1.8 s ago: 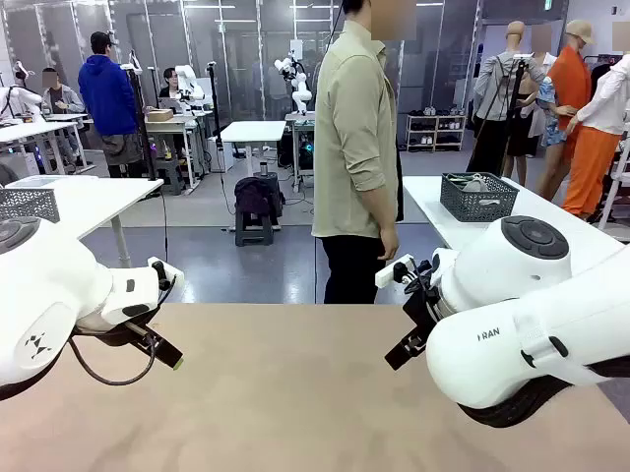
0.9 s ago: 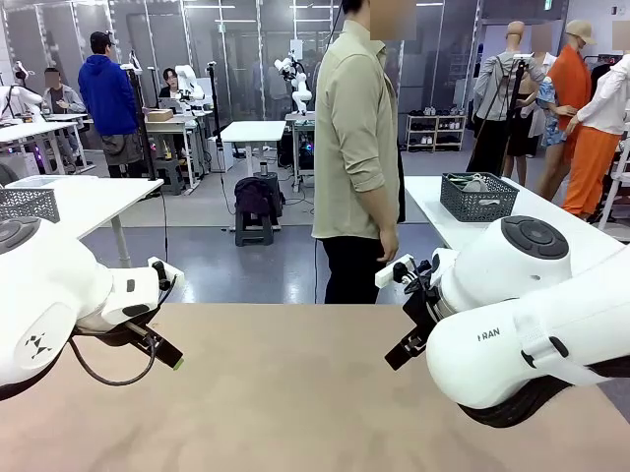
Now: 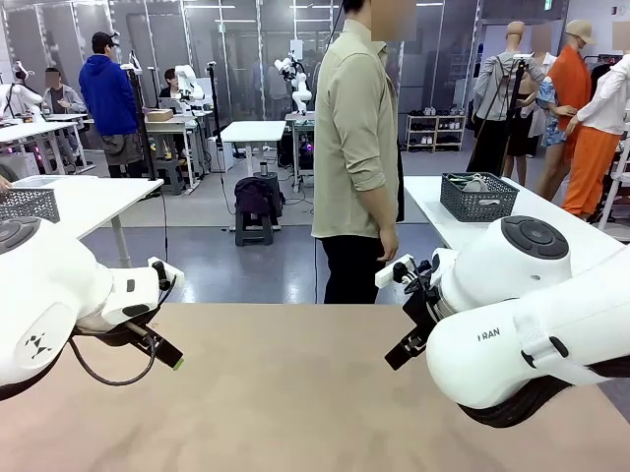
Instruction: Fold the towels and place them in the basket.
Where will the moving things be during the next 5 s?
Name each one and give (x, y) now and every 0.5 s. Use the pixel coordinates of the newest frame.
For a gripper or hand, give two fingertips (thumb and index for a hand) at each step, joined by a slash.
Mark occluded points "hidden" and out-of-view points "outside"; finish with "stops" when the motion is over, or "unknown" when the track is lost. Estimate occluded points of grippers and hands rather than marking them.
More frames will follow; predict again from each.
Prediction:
hand on the left: (393, 256)/(377, 260) (393, 256)/(377, 260) (394, 254)/(379, 258) (396, 250)/(381, 255) (398, 241)/(383, 245) (402, 240)/(385, 243) (417, 246)/(402, 251) (424, 250)/(407, 255) (456, 223)/(448, 231) (489, 197)/(489, 208) (496, 190)/(498, 203)
robot's left gripper: (178, 364)/(147, 342) (182, 325)/(150, 304) (140, 237)/(105, 226) (48, 199)/(34, 213) outside outside outside outside outside outside outside
robot's right gripper: (426, 339)/(393, 363) (443, 300)/(407, 320) (527, 229)/(486, 246) (591, 206)/(559, 205) (615, 215)/(617, 193) (626, 291)/outside outside outside outside outside outside

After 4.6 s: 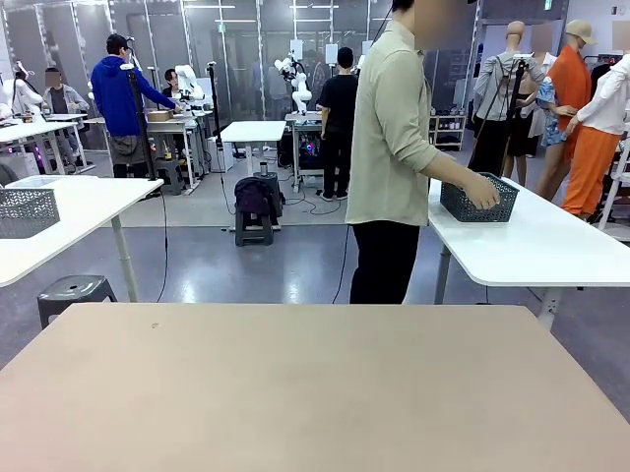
dark perforated basket: (478, 198) (478, 198) (478, 198) (477, 195) (470, 183) (481, 154) (490, 141) (495, 130) (488, 143) (487, 182) (509, 207)
green towel: (470, 192) (470, 192) (470, 192) (468, 190) (463, 180) (474, 153) (477, 147) (465, 168) (459, 177) (459, 177) hidden
light gray towel: (477, 190) (477, 190) (477, 190) (476, 188) (470, 178) (473, 156) (477, 154) (475, 177) (474, 187) stops
hand on the left: (495, 192)/(497, 204) (496, 189)/(498, 203) (497, 187)/(499, 201) (496, 182)/(498, 198) (488, 170)/(490, 184) (495, 140)/(498, 152) (504, 130)/(508, 140) (504, 123)/(509, 131) (493, 132)/(498, 140) (422, 199)/(421, 207) (384, 243)/(379, 252)
hand on the right: outside outside outside outside outside outside outside (465, 120)/(471, 123) (467, 128)/(474, 132) (482, 158)/(481, 165) (502, 179)/(495, 189)

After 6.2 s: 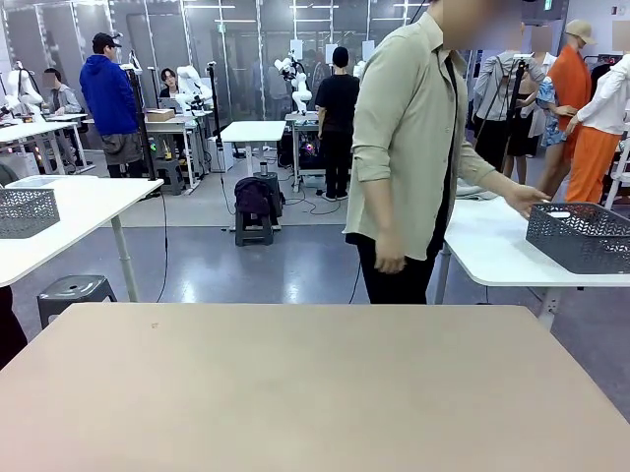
green towel: hidden (459, 177) (459, 177) (459, 177) (461, 156) (421, 181) (370, 219) (333, 271) (309, 256) (298, 378) (299, 403)
hand on the left: (403, 264)/(396, 272) (431, 270)/(411, 276) (422, 277)/(403, 284) (417, 253)/(401, 260) (440, 185)/(433, 197) (402, 184)/(400, 197) (348, 201)/(350, 215) (283, 225)/(288, 239) (232, 157)/(228, 171) (233, 278)/(225, 296) (259, 320)/(253, 334)
hand on the right: (549, 199)/(539, 211) (487, 200)/(483, 206) (451, 181)/(448, 189) (440, 174)/(443, 176) (456, 131)/(456, 136) (433, 133)/(434, 142) (400, 150)/(403, 161) (384, 215)/(378, 226) (396, 156)/(387, 165) (375, 283)/(373, 300) (373, 312)/(381, 329)

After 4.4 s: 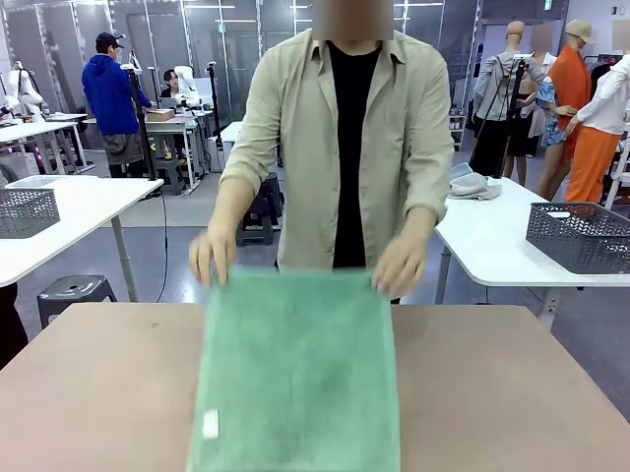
green towel: (297, 372) (299, 403) stops
blue towel: (454, 178) (454, 178) (454, 178) (454, 178) (454, 178) (454, 178) (454, 178) (454, 177) (452, 173) (447, 162) (440, 150)
hand on the left: (230, 265)/(222, 284) (244, 329)/(237, 344) (318, 280)/(316, 293) (366, 258)/(363, 270) (415, 236)/(411, 247) (427, 244)/(419, 254) (430, 260)/(416, 269) (432, 268)/(414, 275) (429, 244)/(412, 251) (442, 200)/(432, 209) (459, 150)/(457, 163)
hand on the right: (379, 272)/(374, 289) (360, 325)/(368, 344) (423, 256)/(434, 269) (426, 221)/(436, 229) (429, 187)/(438, 189) (440, 175)/(449, 176) (454, 170)/(463, 170) (463, 164)/(472, 163) (456, 155)/(462, 151) (452, 136)/(459, 132) (449, 115)/(458, 112)
robot's left gripper: outside outside outside outside outside outside outside (43, 314)/(88, 258) (110, 403)/(149, 342) (151, 449)/(183, 384) (169, 465)/(193, 404)
robot's right gripper: outside outside outside outside outside outside outside (537, 322)/(544, 366) (491, 419)/outside (438, 426)/outside (401, 447)/outside

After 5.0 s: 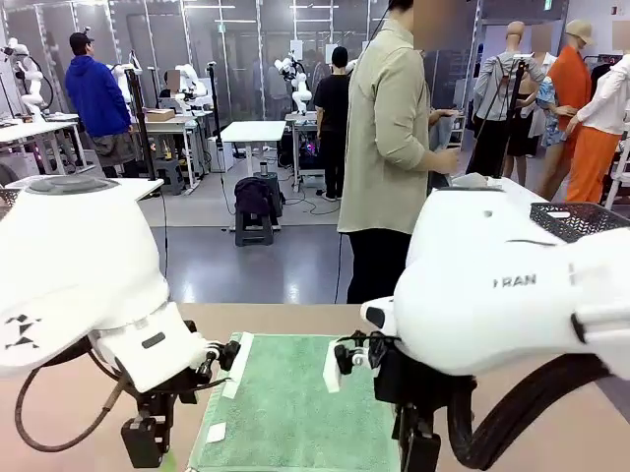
blue towel: (440, 150) (444, 180) (458, 188) (457, 189) (472, 187) (520, 169) (498, 204) (476, 214) (468, 215) (473, 213) (475, 213)
hand on the left: (459, 150)/(457, 163) (464, 160)/(466, 170) (472, 138)/(475, 145) (483, 150)/(486, 162) (511, 142)/(515, 152) (533, 126)/(539, 137) (497, 183)/(495, 194) (464, 208)/(458, 218) (463, 208)/(456, 218) (496, 203)/(494, 214) (511, 208)/(510, 219)
hand on the right: (449, 115)/(458, 112) (455, 147)/(465, 147) (461, 144)/(470, 143) (455, 146)/(462, 146) (473, 138)/(481, 137) (492, 123)/(500, 120) outside outside outside outside outside
robot's left gripper: (169, 465)/(193, 404) (183, 458)/(203, 399) (183, 459)/(203, 400) outside/(199, 421) outside/(201, 431) outside/(203, 432) outside/(205, 432) outside/(203, 434) outside/(205, 438) outside/(206, 442) outside/(205, 450)
robot's right gripper: (401, 447)/outside (392, 470)/outside (391, 470)/outside (375, 439)/outside (383, 430)/outside (393, 439)/outside (397, 450)/outside (394, 455)/outside (387, 460)/outside (386, 461)/outside (385, 470)/outside

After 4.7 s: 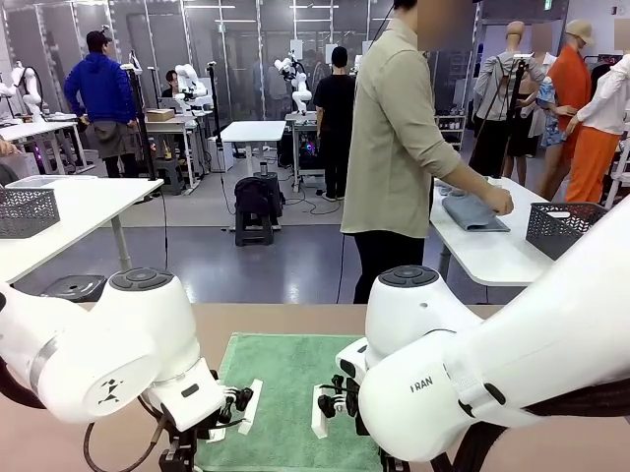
green towel: (299, 403) (299, 402) (299, 402) (299, 402) (298, 395) (297, 389) (297, 385) (298, 377) (301, 368) stops
blue towel: (474, 212) (475, 214) (475, 215) (476, 215) (474, 208) (470, 201) (466, 196) (466, 198) hidden hidden hidden
hand on the left: (509, 202)/(509, 212) (512, 213)/(510, 224) (509, 222)/(506, 232) (476, 222)/(471, 231) outside outside outside outside outside outside outside
hand on the right: outside (454, 195)/(462, 199) (452, 195)/(459, 199) (456, 194)/(464, 199) (459, 186)/(468, 188) (460, 175)/(469, 176) (463, 170)/(472, 169) (466, 180)/(476, 176) (460, 187)/(471, 184) outside outside
robot's left gripper: outside/(207, 442) (199, 470)/(205, 453) (203, 459)/(204, 455) (203, 459)/(204, 455) (203, 449)/(204, 445) (201, 412)/(202, 409) (216, 388)/(217, 384) (227, 356)/(227, 353) (232, 336)/(233, 333) (235, 333)/(235, 331) (233, 339)/(233, 336)
robot's right gripper: (385, 463)/outside outside outside outside (379, 451)/(380, 454) (371, 427)/(371, 429) (370, 402)/(370, 404) (361, 369)/(361, 371) (372, 337)/(372, 338) (376, 330)/(376, 332) (376, 336)/(376, 337)

